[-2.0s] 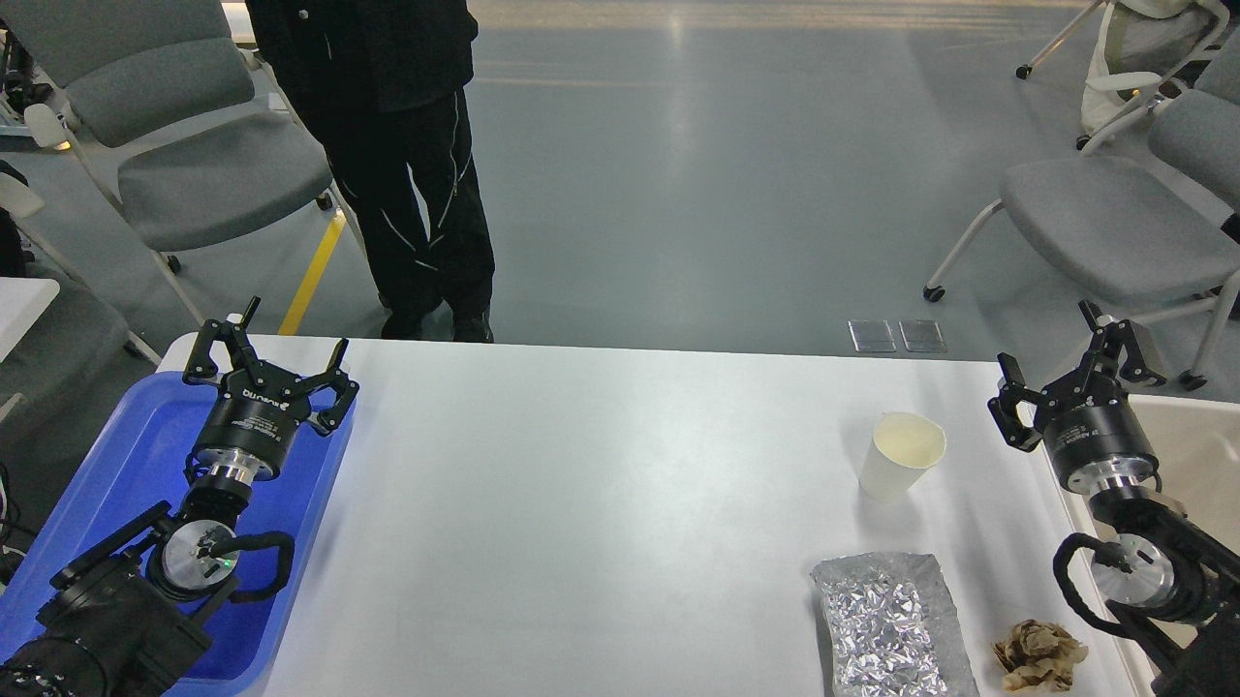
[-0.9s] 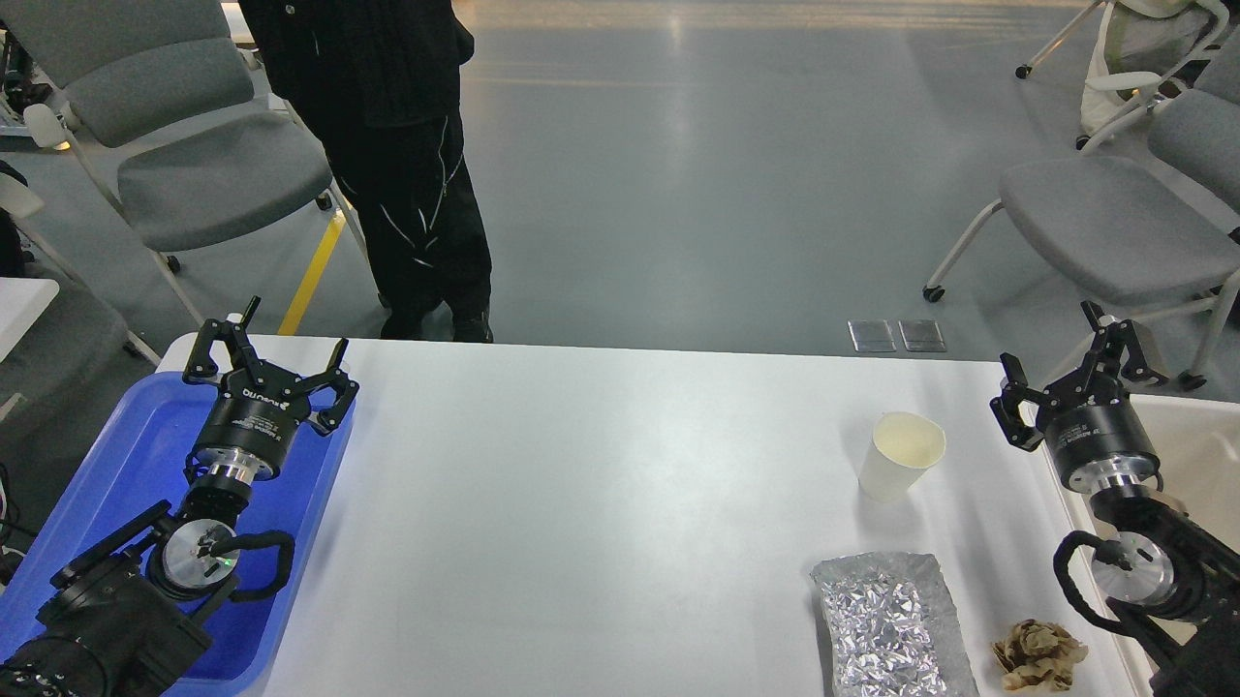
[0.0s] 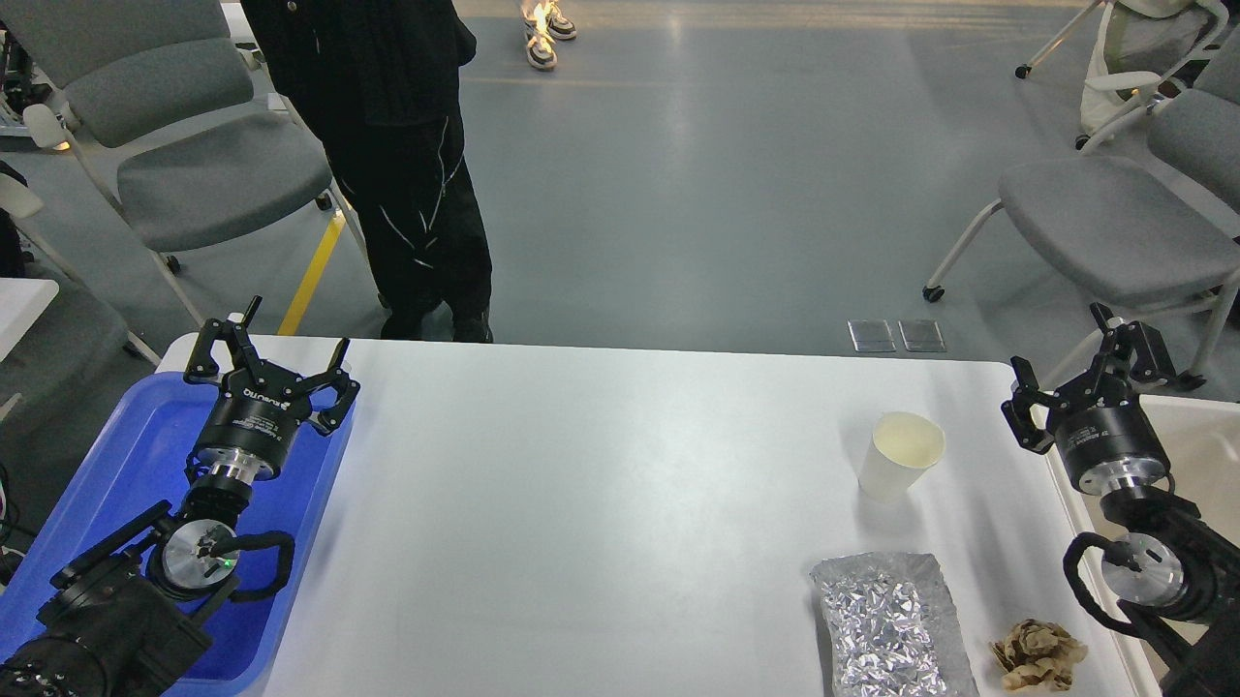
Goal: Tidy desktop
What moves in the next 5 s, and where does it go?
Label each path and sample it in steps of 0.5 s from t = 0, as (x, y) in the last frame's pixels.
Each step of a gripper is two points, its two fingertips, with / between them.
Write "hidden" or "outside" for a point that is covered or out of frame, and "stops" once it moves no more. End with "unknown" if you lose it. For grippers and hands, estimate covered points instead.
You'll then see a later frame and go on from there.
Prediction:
white paper cup: (901, 455) (901, 455) (901, 455) (901, 455) (901, 455) (901, 455) (901, 452) (903, 434) (924, 390) (972, 322) (1032, 302)
robot's right gripper: (1114, 305)/(1039, 352) (1086, 280)/(1023, 339) (998, 283)/(1003, 347) (931, 361)/(987, 381) (914, 425)/(978, 419) (895, 428)/(954, 418) (910, 429)/(910, 429) (913, 418)/(913, 418) (931, 367)/(931, 367) (982, 283)/(982, 283) (1019, 251)/(1019, 251)

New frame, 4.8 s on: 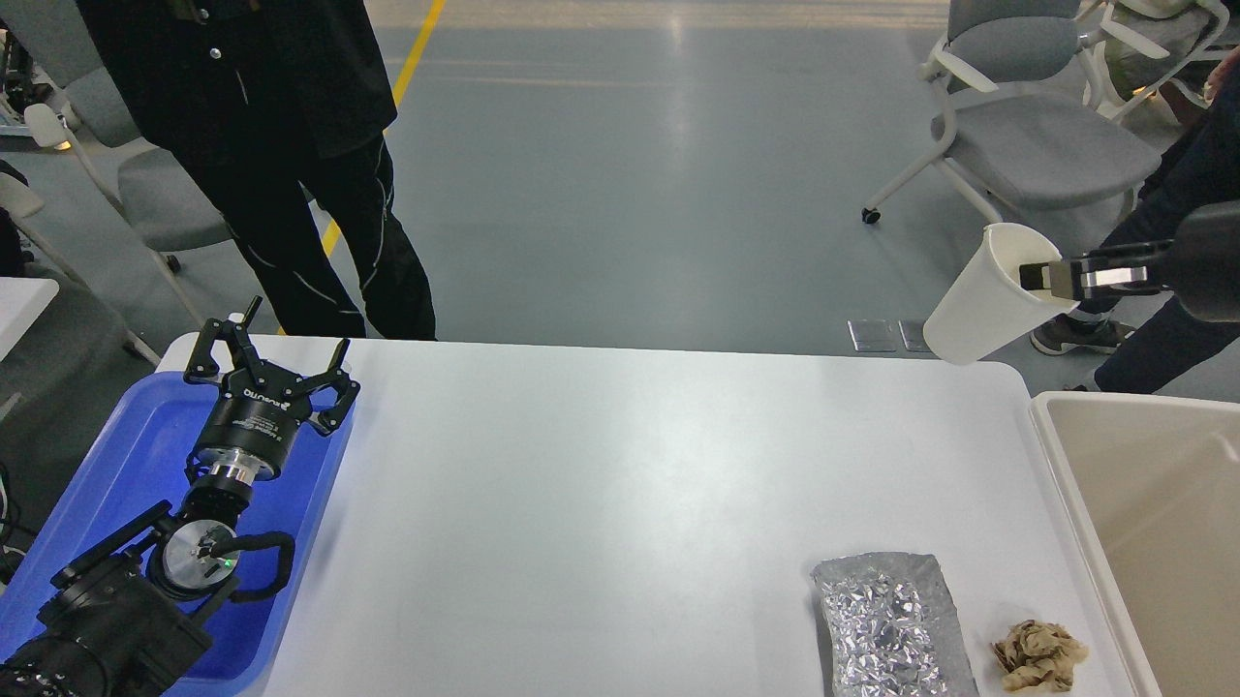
white paper cup: (994, 292) (1084, 316) (1175, 339) (1211, 406) (1215, 500) (1219, 530) (1211, 567) hidden hidden hidden hidden
robot's right gripper: (1003, 257)/(1003, 257) (1071, 255)/(1071, 255) (1227, 302)/(1227, 302) outside outside outside outside outside outside outside/(1196, 492) (1137, 361)/(1055, 403)

